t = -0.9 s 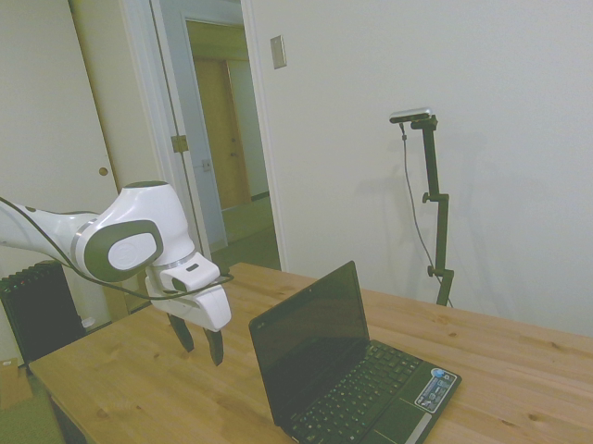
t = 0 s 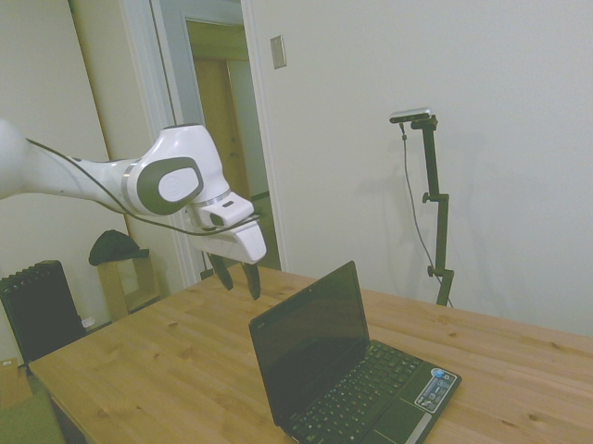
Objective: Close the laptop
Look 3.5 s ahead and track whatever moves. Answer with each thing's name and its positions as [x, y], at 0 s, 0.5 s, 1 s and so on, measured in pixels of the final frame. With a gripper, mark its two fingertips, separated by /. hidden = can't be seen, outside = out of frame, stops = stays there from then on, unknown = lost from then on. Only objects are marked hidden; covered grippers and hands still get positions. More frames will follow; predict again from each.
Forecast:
black laptop: [345, 367] [345, 367] [345, 367] [350, 371] [355, 374] [363, 384] [368, 398] [372, 406]
gripper: [255, 293]/[231, 284] [280, 283]/[255, 274] [287, 291]/[267, 282] [289, 295]/[281, 291] [297, 308]/[297, 308] [332, 345]/[332, 345] [365, 410]/[365, 410] unknown

